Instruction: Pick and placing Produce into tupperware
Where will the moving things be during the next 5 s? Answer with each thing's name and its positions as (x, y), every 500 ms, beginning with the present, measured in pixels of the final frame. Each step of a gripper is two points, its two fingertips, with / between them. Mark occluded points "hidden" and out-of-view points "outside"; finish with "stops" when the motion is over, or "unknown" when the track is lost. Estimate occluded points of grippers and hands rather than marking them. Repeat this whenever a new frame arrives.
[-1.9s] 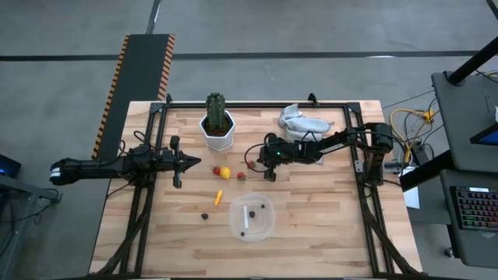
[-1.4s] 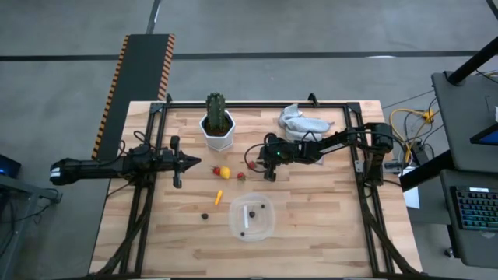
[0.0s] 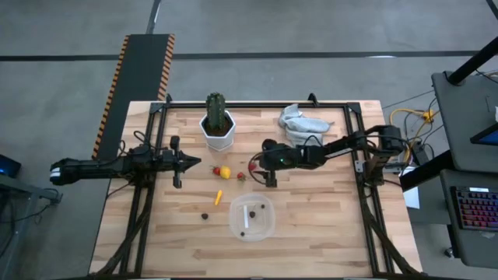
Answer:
red strawberry: (252, 166) (252, 166) (252, 166) (252, 166) (253, 166) (253, 166) (254, 166) (253, 164) (252, 167) (253, 181) (255, 200)
robot's right gripper: (254, 172)/(254, 161) (255, 172)/(254, 161) (253, 174)/(252, 163) (254, 172)/(252, 162) (251, 174)/(249, 163) (253, 171)/(251, 161) (253, 170)/(252, 162) (253, 169)/(252, 163) (248, 167)/(248, 161) (251, 186)/(250, 180) (254, 204)/(253, 197)

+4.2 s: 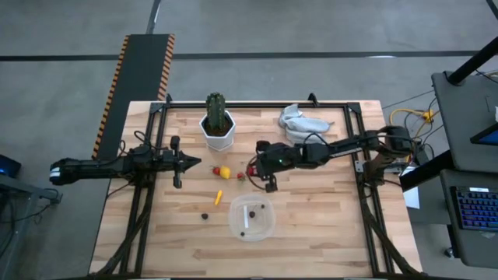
red strawberry: (251, 170) (253, 189) (255, 204) (256, 205) (256, 205) (257, 207) (258, 208) (258, 208) (258, 208) (256, 210) (252, 212)
clear plastic tupperware: (252, 217) (252, 217) (252, 217) (252, 217) (252, 217) (252, 217) (252, 217) (252, 217) (252, 217) (249, 219) (244, 224)
robot's right gripper: (249, 173)/(248, 167) (252, 194)/(251, 188) (255, 208)/(254, 201) (256, 209)/(255, 203) (256, 209)/(255, 202) (256, 210)/(255, 202) (255, 210)/(253, 201) (246, 201)/(244, 192) (242, 182)/(241, 174) (245, 188)/(242, 181) (243, 185)/(240, 179)

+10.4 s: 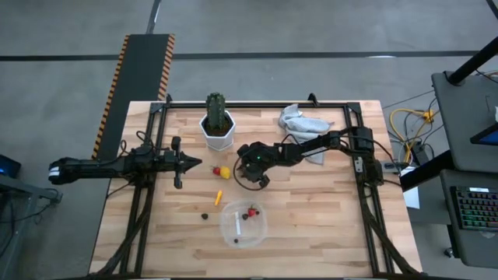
red strawberry: (243, 170) (243, 167) (243, 167) (244, 166) (243, 164) (244, 167) (247, 185) (251, 206) (254, 216) stops
robot's right gripper: (241, 176)/(237, 170) (243, 174)/(239, 167) (244, 172)/(240, 165) (244, 172)/(240, 165) (243, 168)/(241, 164) (242, 165)/(240, 160) (248, 191)/(245, 186) (252, 211)/(249, 205) (256, 222)/(253, 216) stops

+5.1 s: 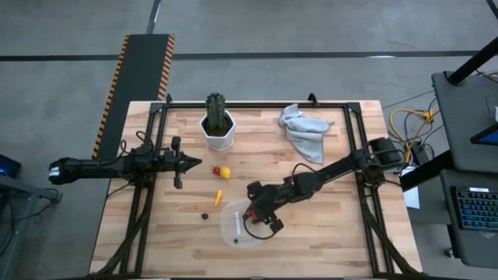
robot's left gripper: (201, 161)/(201, 161) (201, 162)/(201, 162) (201, 162)/(201, 162) (201, 162)/(201, 162) (201, 162)/(201, 162) (199, 163)/(198, 164) (182, 144)/(183, 155) (193, 151)/(192, 161) (199, 175)/(198, 182) (215, 178)/(213, 185) (213, 182)/(215, 187)
robot's right gripper: (252, 221)/(248, 212) (267, 170)/(266, 161) (300, 161)/(301, 154) (308, 159)/(308, 153) (311, 158)/(311, 153) (308, 157)/(309, 152) (306, 156)/(306, 151) stops

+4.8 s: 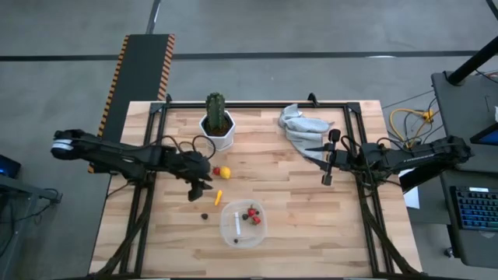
robot's left gripper: (213, 180)/(213, 186) (215, 186)/(219, 189) (218, 193)/(222, 196) (217, 194)/(221, 197) (218, 192)/(223, 196) (218, 193)/(223, 196) (218, 194)/(223, 198) (218, 195)/(223, 198) (218, 195)/(223, 199) (220, 196)/(222, 197) (221, 199)/(221, 199)

